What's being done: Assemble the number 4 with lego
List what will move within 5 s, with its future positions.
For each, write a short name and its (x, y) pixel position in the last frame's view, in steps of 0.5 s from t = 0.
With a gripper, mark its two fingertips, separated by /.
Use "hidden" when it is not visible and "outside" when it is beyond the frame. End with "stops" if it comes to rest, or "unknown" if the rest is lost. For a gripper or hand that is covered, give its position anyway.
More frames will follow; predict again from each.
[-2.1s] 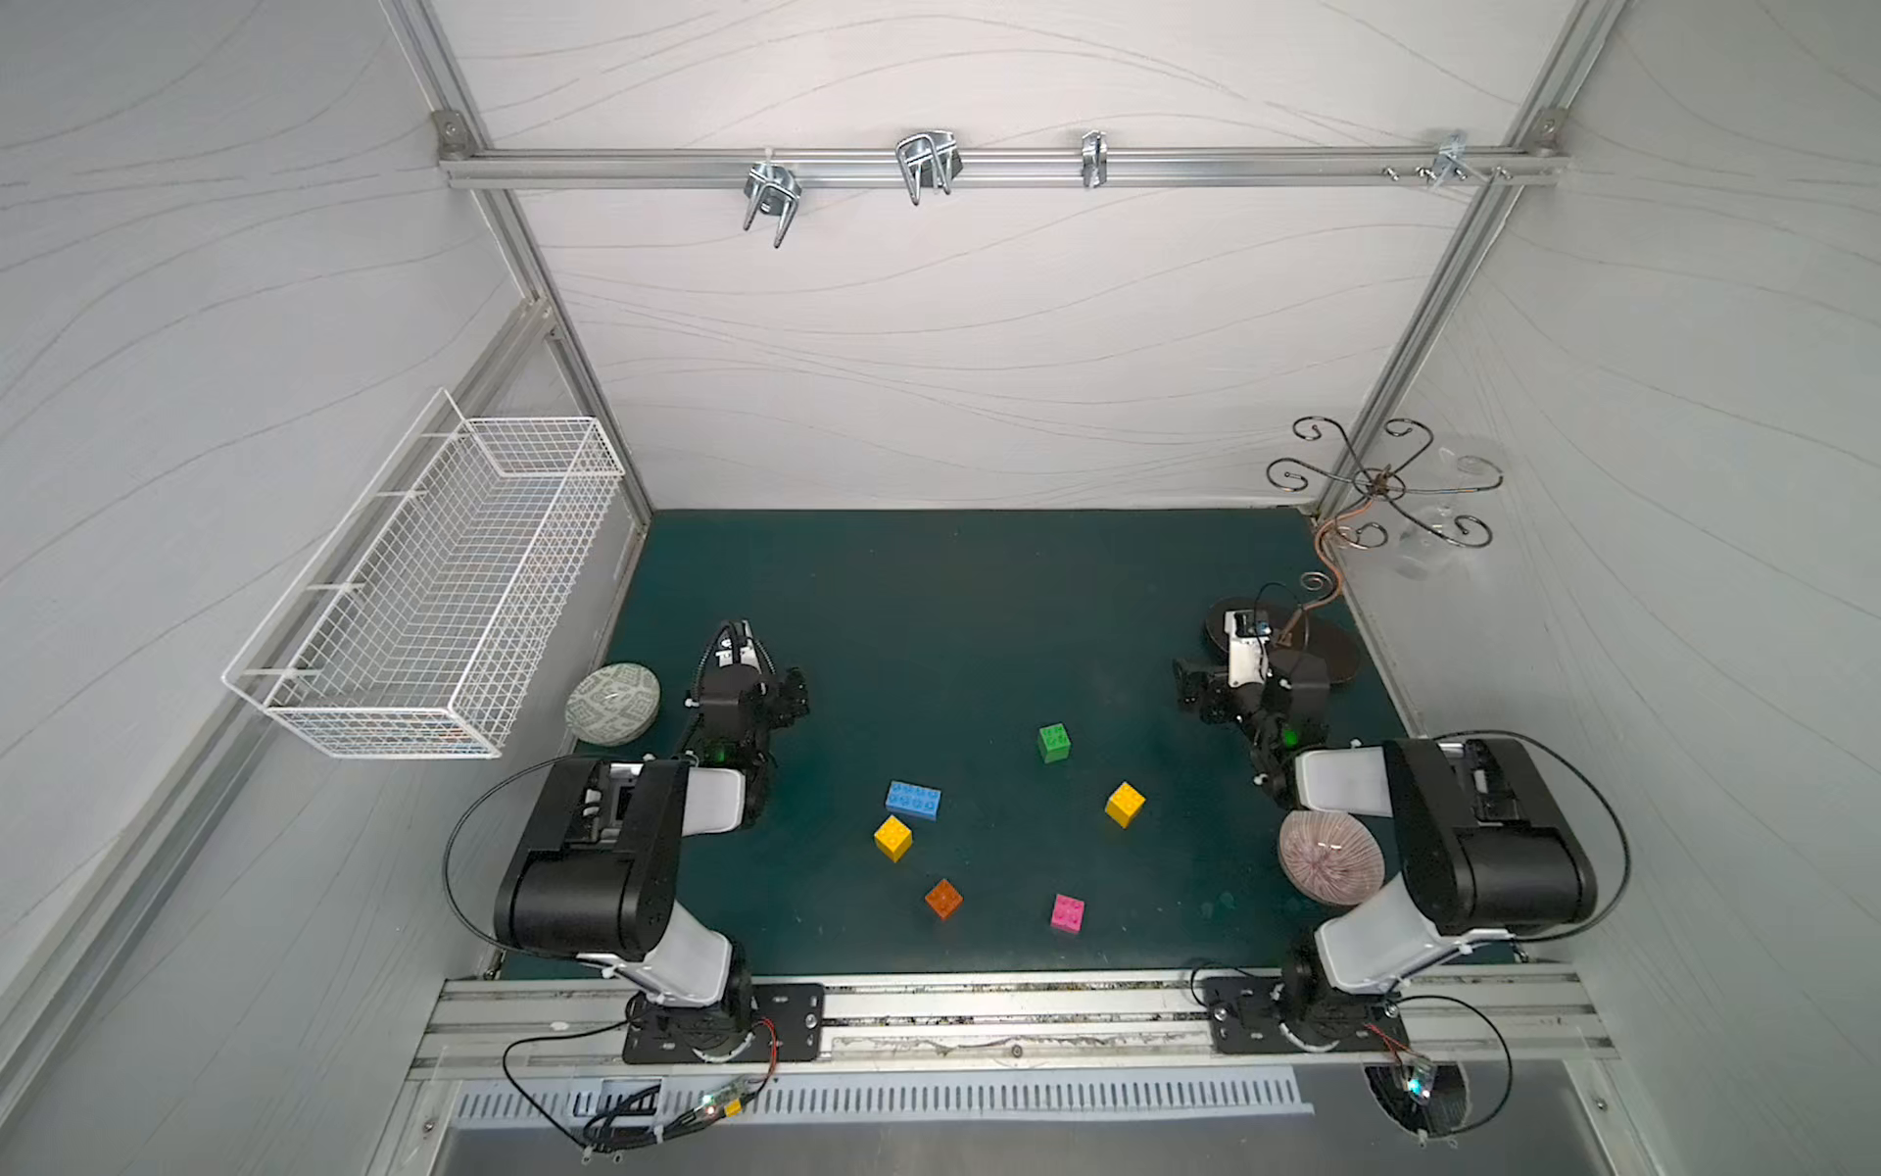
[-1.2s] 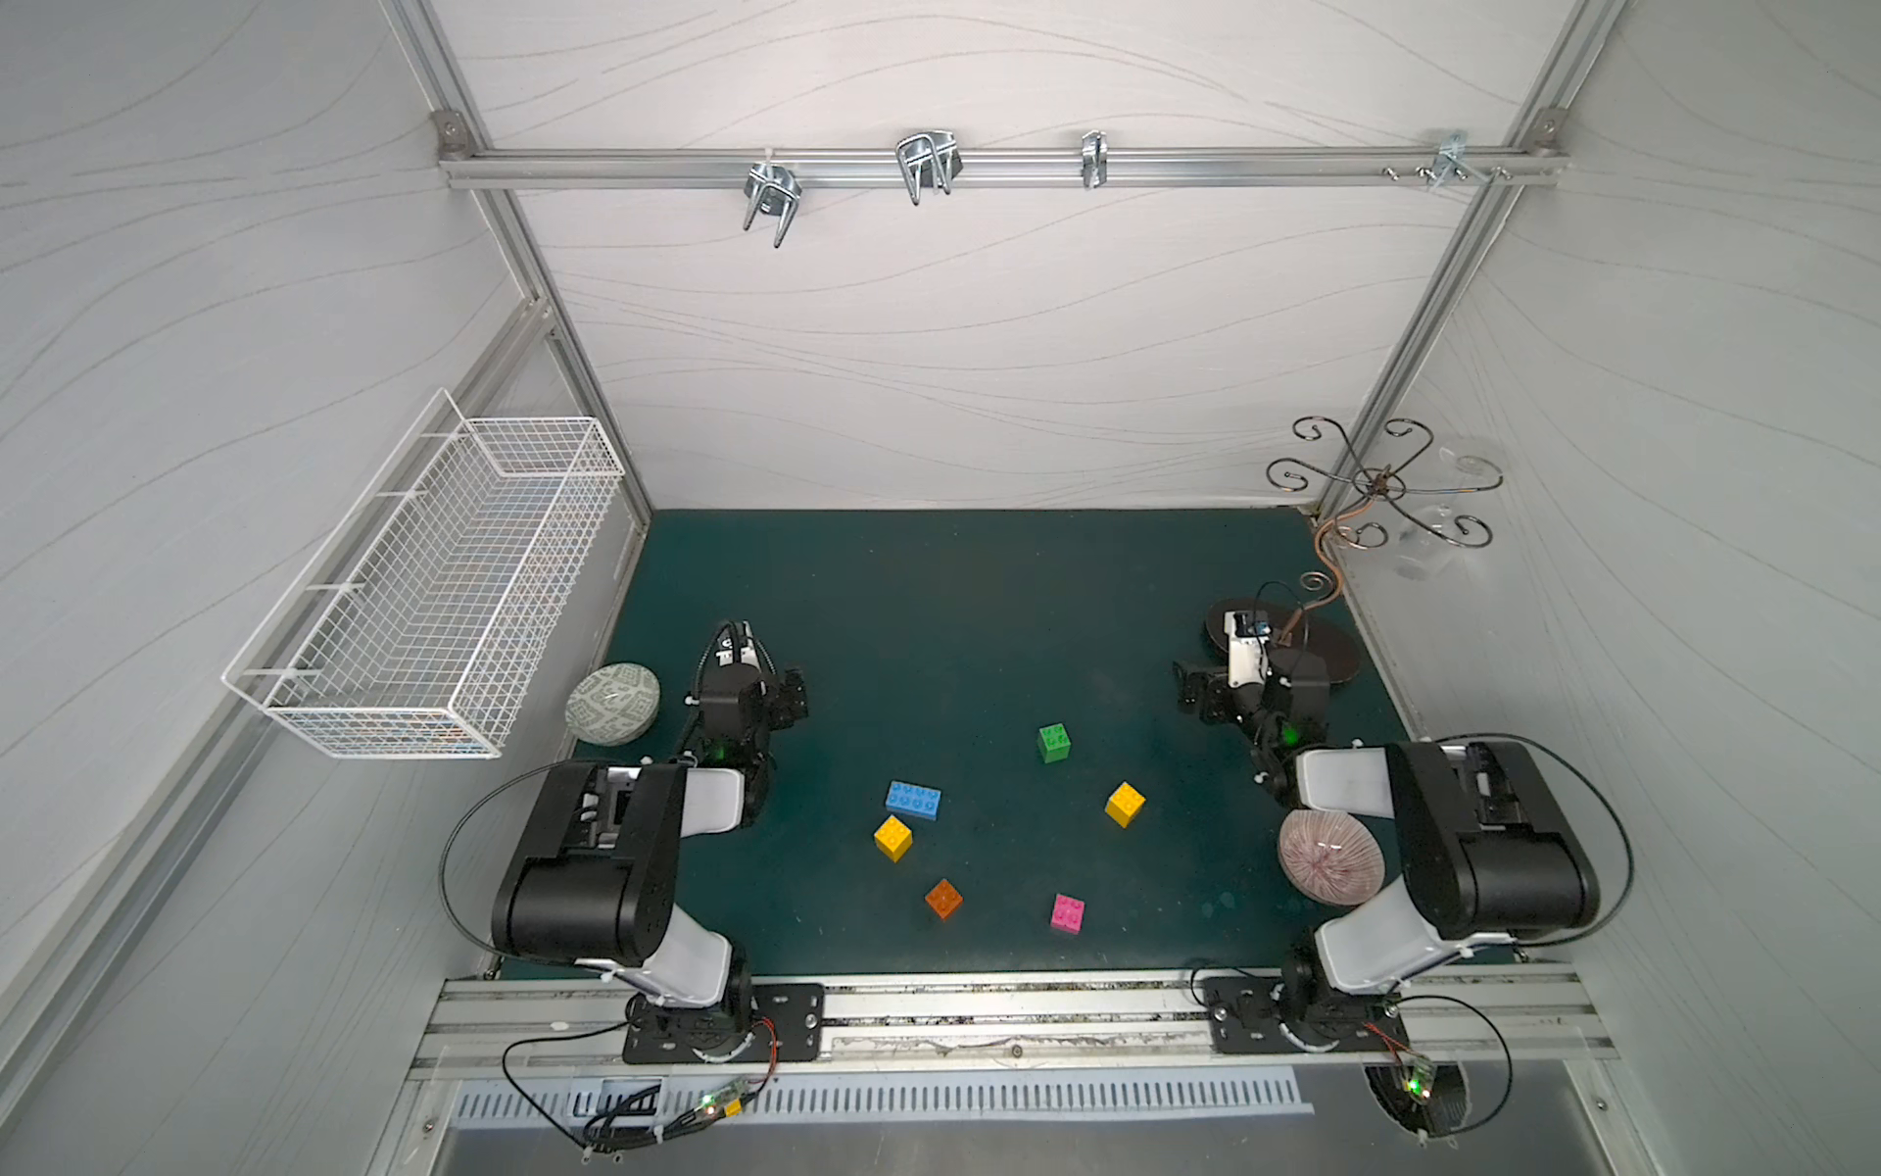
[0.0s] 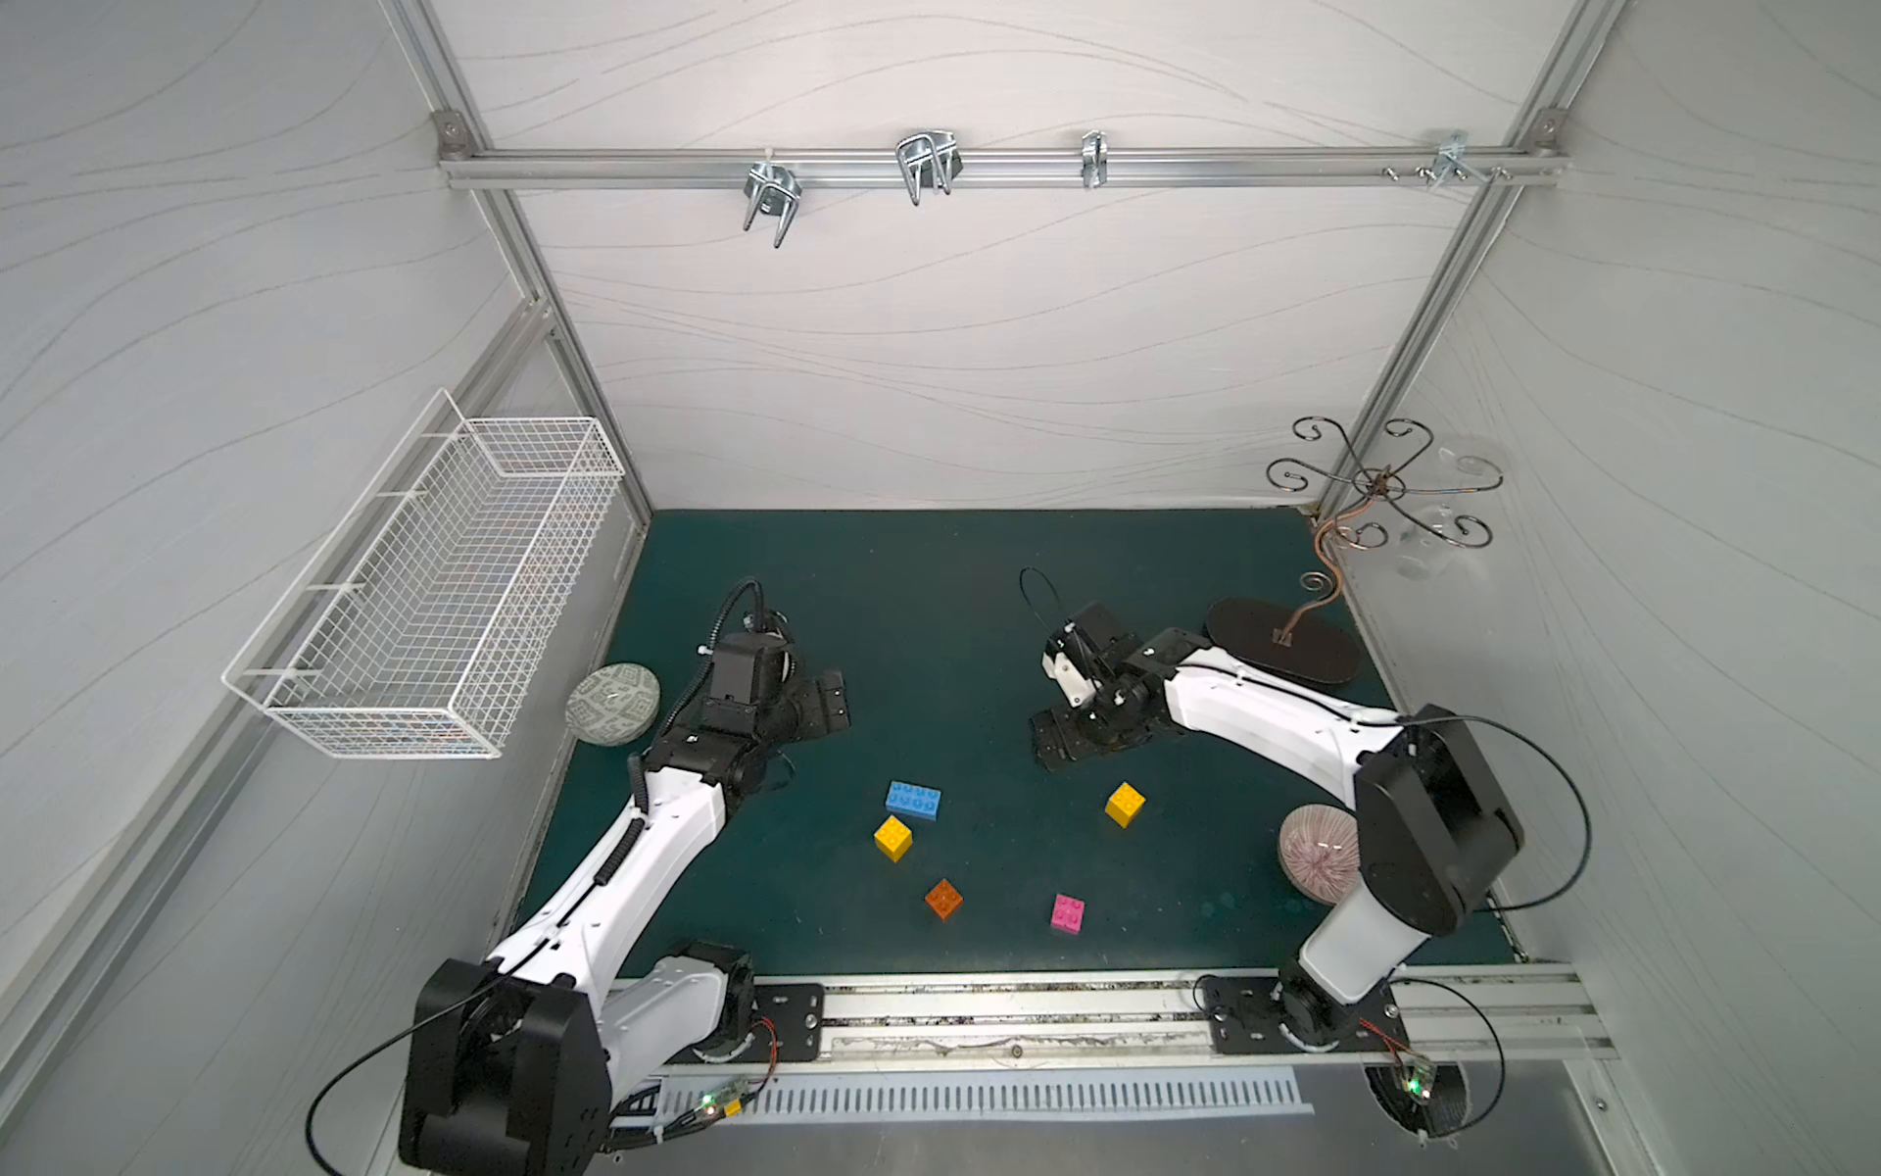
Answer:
pink lego brick: (1067, 914) (1067, 914) (1067, 914) (1067, 914) (1067, 914) (1067, 914) (1068, 914) (1070, 914) (1069, 913) (1068, 887) (1075, 789)
right gripper: (1043, 764)/(1035, 723) (1049, 753)/(1032, 723) (1058, 752)/(1035, 732) (1067, 750)/(1038, 741) (1073, 750)/(1040, 747) (1086, 802)/(1039, 798) (1095, 886)/(1044, 880) (1090, 911)/(1052, 906) (1089, 910)/(1051, 904) (1086, 880)/(1048, 876) (1095, 780)/(1058, 781)

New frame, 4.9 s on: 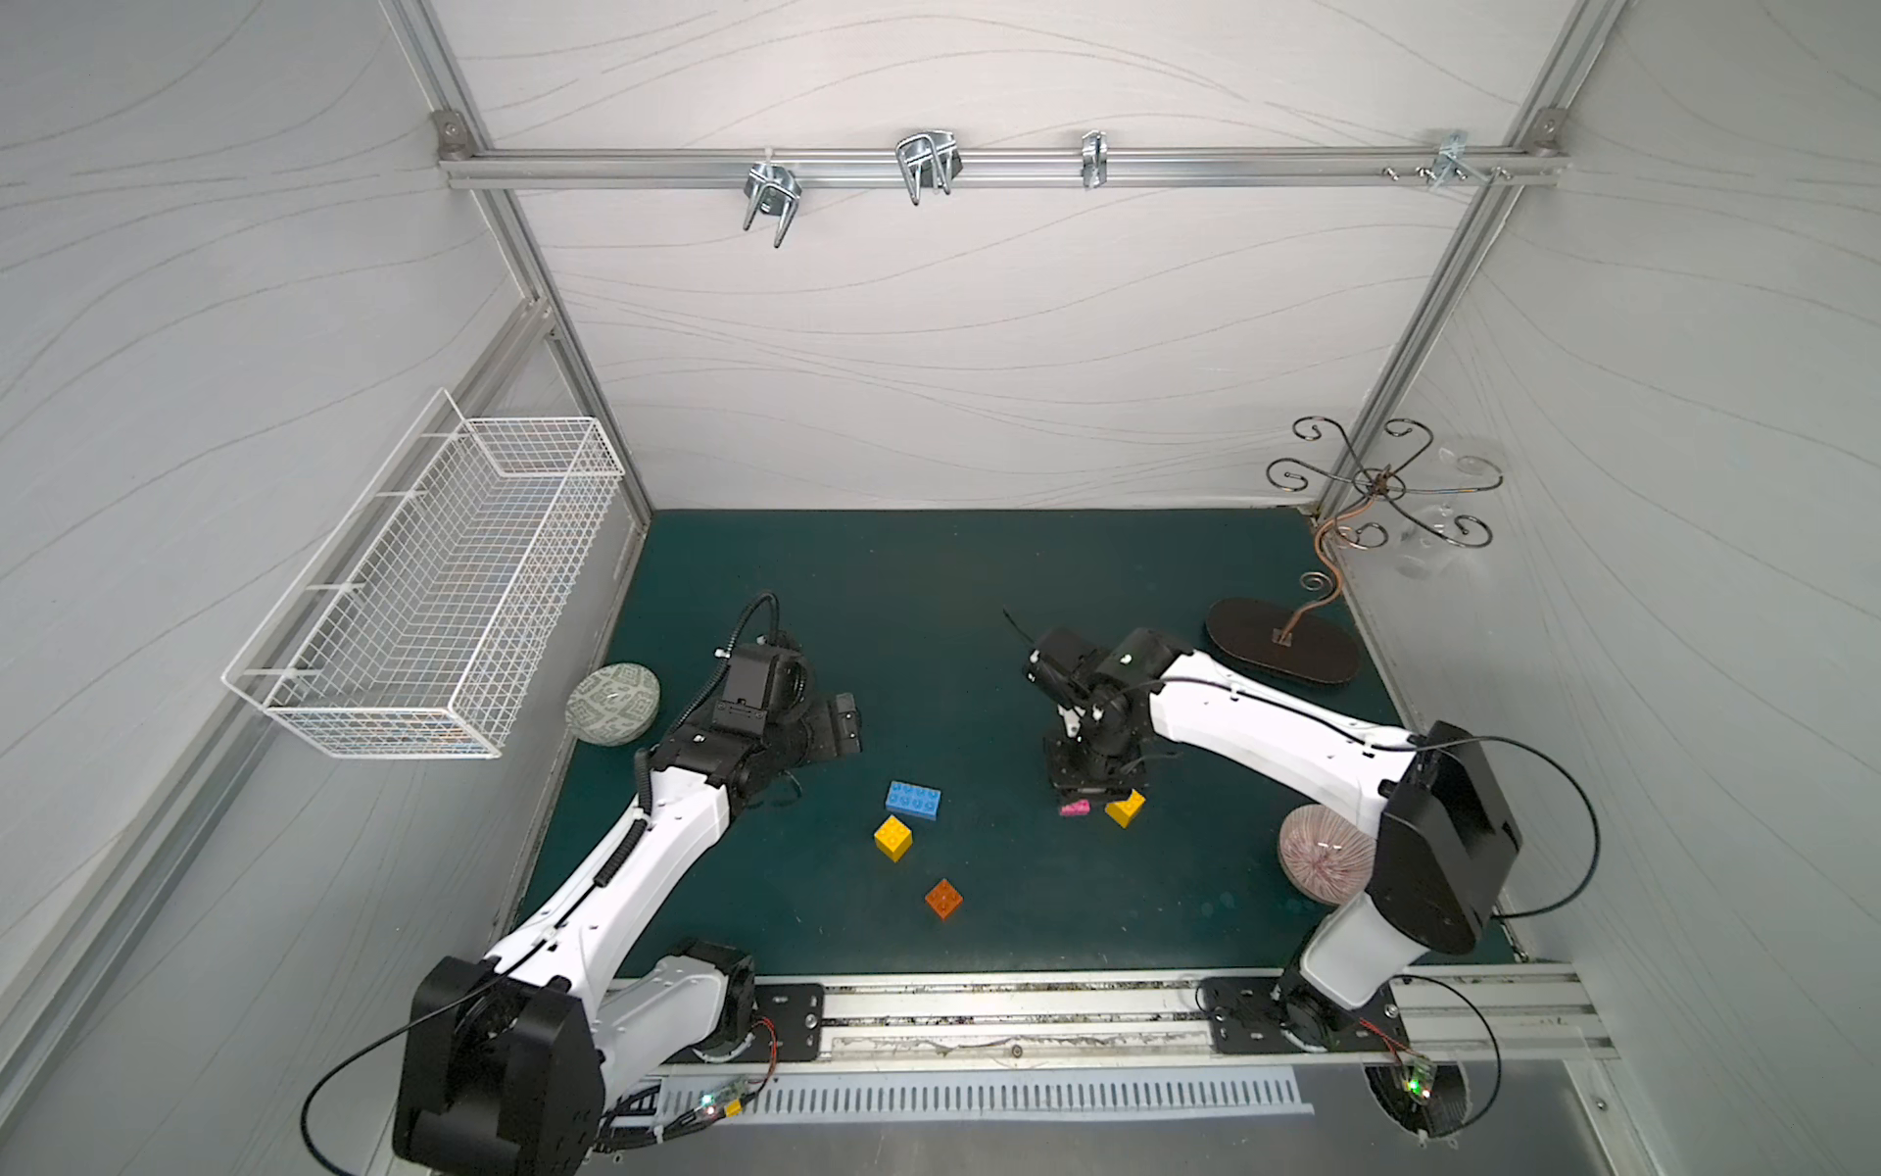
pink lego brick: (1073, 800) (1084, 749) stops
left gripper: (858, 747)/(855, 700) (874, 755)/(874, 705) (888, 753)/(888, 703) stops
right gripper: (1093, 791)/(1055, 791) (1102, 737)/(1069, 743) (1096, 729)/(1064, 735) stops

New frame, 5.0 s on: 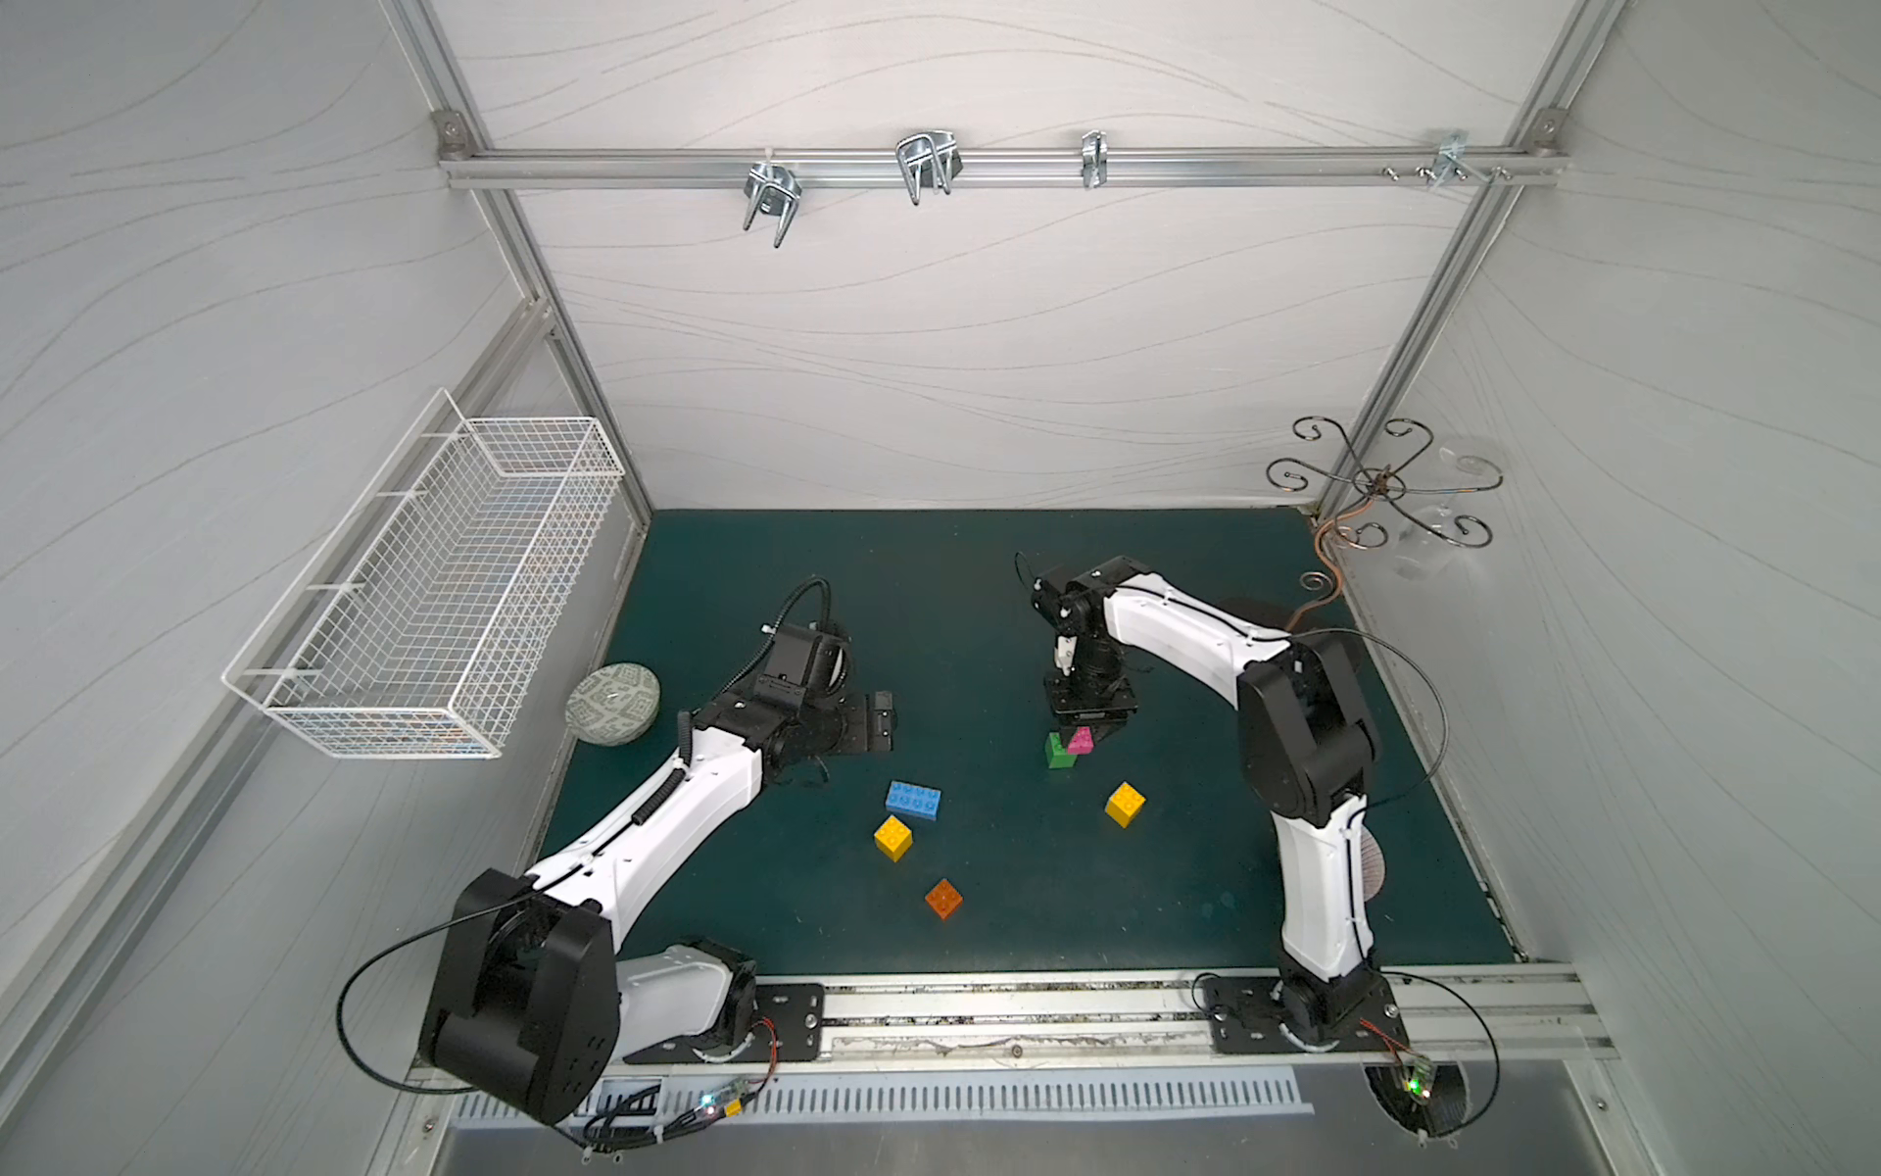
left gripper: (890, 747)/(890, 697) (890, 747)/(890, 697) (906, 769)/(910, 720) (926, 797)/(935, 750) (949, 814)/(961, 767) (1002, 847)/(1014, 806) (961, 829)/(985, 791) (951, 847)/(972, 817) stops
right gripper: (1099, 729)/(1058, 729) (1099, 717)/(1056, 717) (1090, 720)/(1058, 706) (1079, 728)/(1062, 695) (1073, 732)/(1067, 688) (1076, 738)/(1070, 691) (1082, 741)/(1076, 691) (1083, 734)/(1079, 687) (1079, 732)/(1081, 685) (1079, 732)/(1082, 685) (1086, 737)/(1096, 690)

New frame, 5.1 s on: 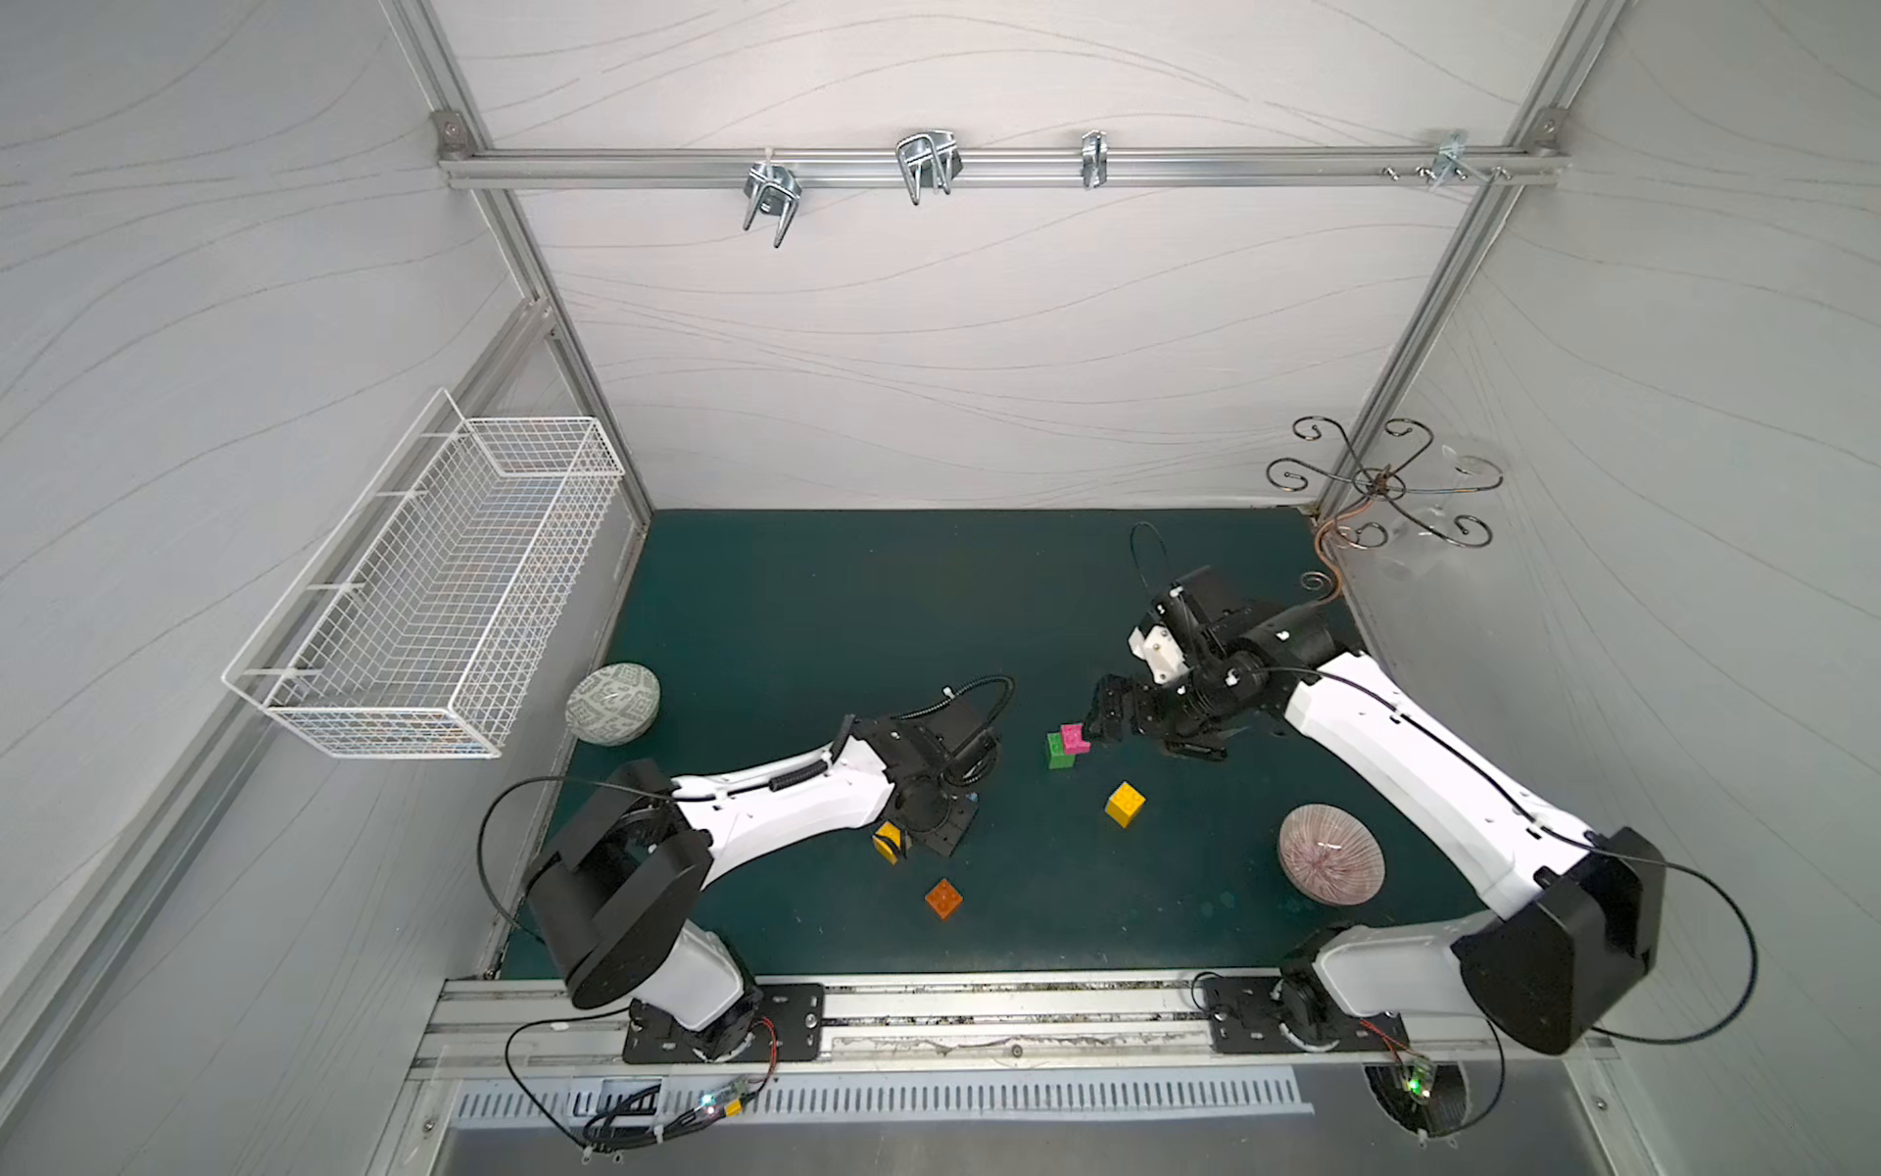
long blue lego brick: hidden (990, 762) (1007, 746) (1017, 743) (1023, 750) (1038, 741) stops
left gripper: (946, 856)/(967, 823) (962, 810)/(993, 777) (969, 787)/(1006, 759) (977, 774)/(1014, 751) (988, 770)/(1023, 756) (996, 759)/(1032, 744) stops
right gripper: (1087, 738)/(1099, 691) (1090, 763)/(1106, 724) (1071, 787)/(1091, 756) (1066, 783)/(1088, 753) (1070, 779)/(1090, 747) (1064, 773)/(1087, 744) (1065, 768)/(1090, 736) stops

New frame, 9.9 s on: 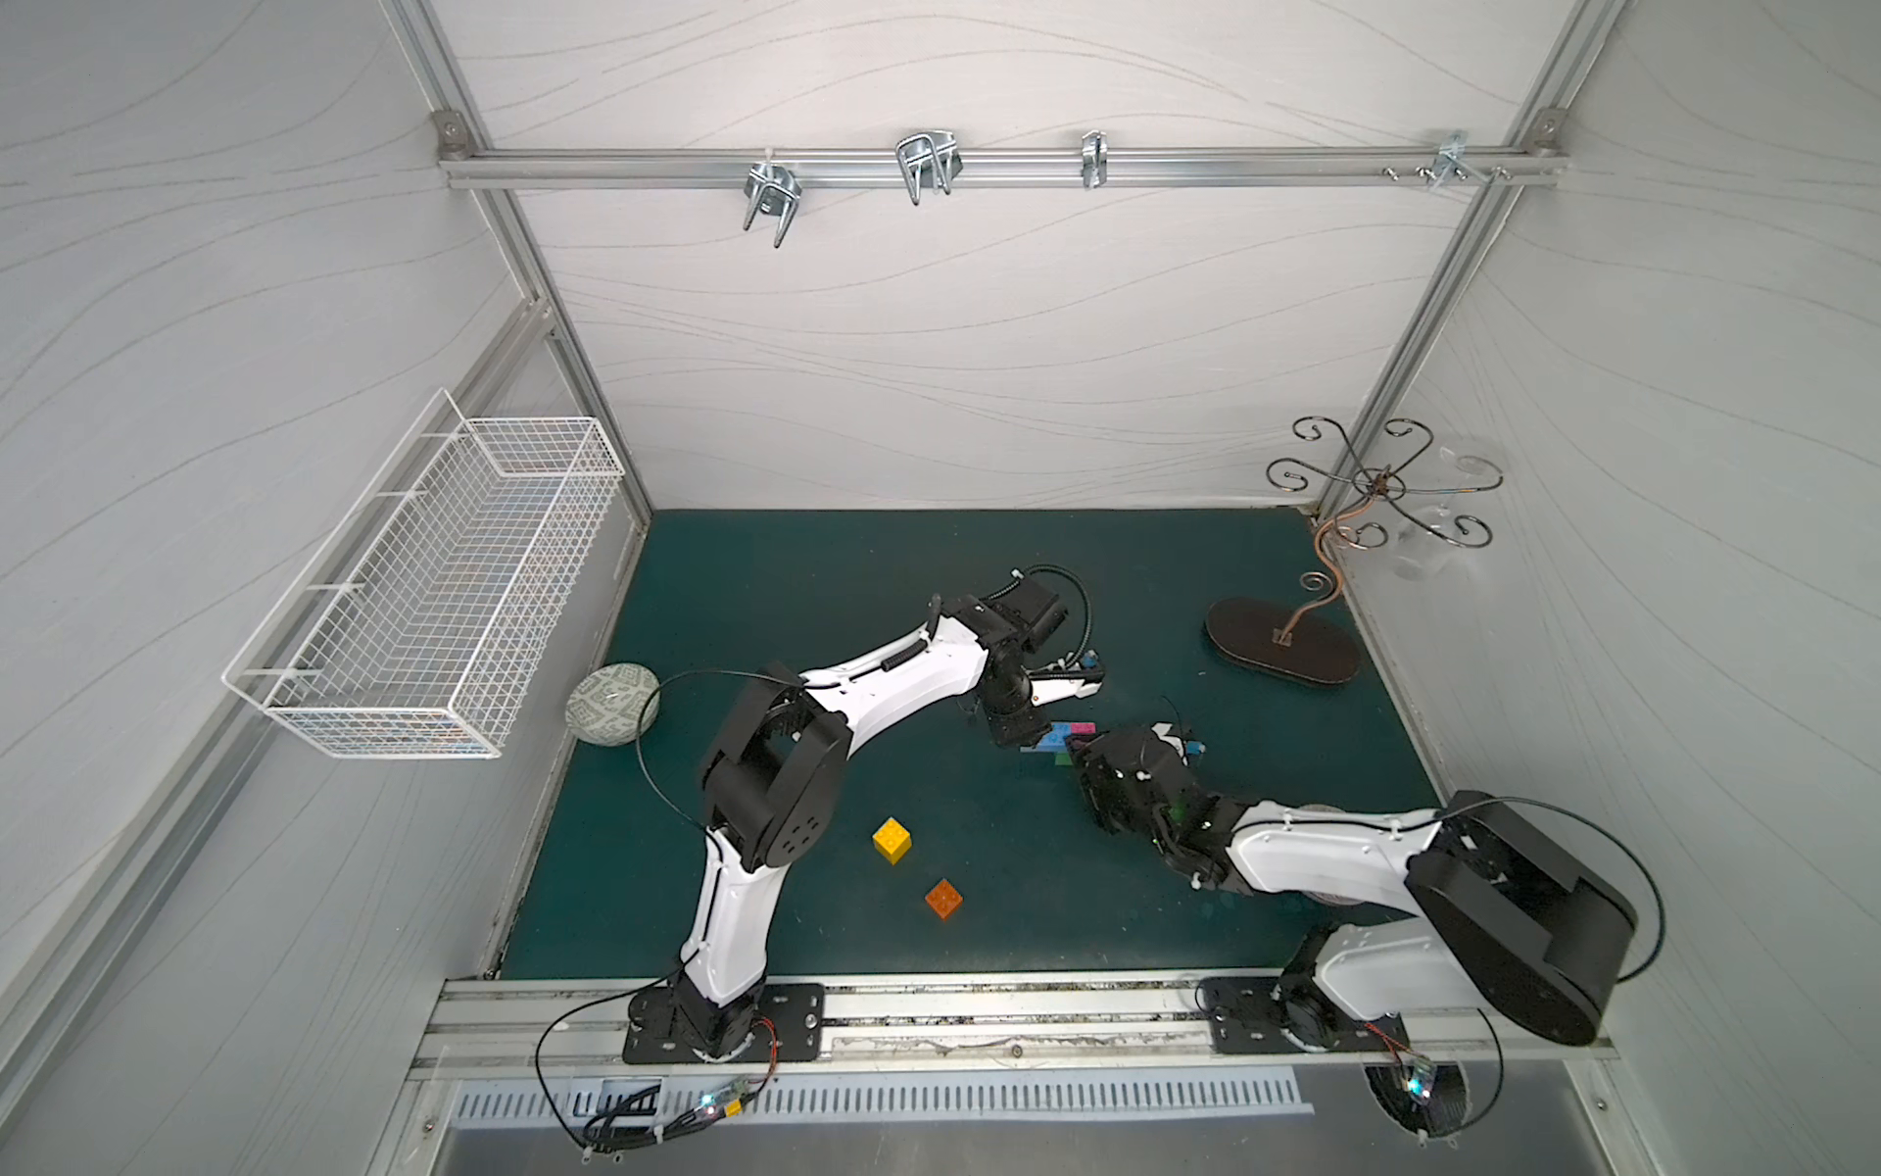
left gripper: (1008, 750)/(1046, 729) (1004, 744)/(1042, 721) (998, 735)/(1036, 712) (994, 732)/(1035, 707) (980, 721)/(1018, 692) (946, 742)/(973, 705) stops
right gripper: (1073, 761)/(1093, 732) (1073, 761)/(1094, 732) (1075, 761)/(1098, 732) (1084, 763)/(1099, 732) (1087, 748)/(1099, 716) (1063, 730)/(1083, 695) stops

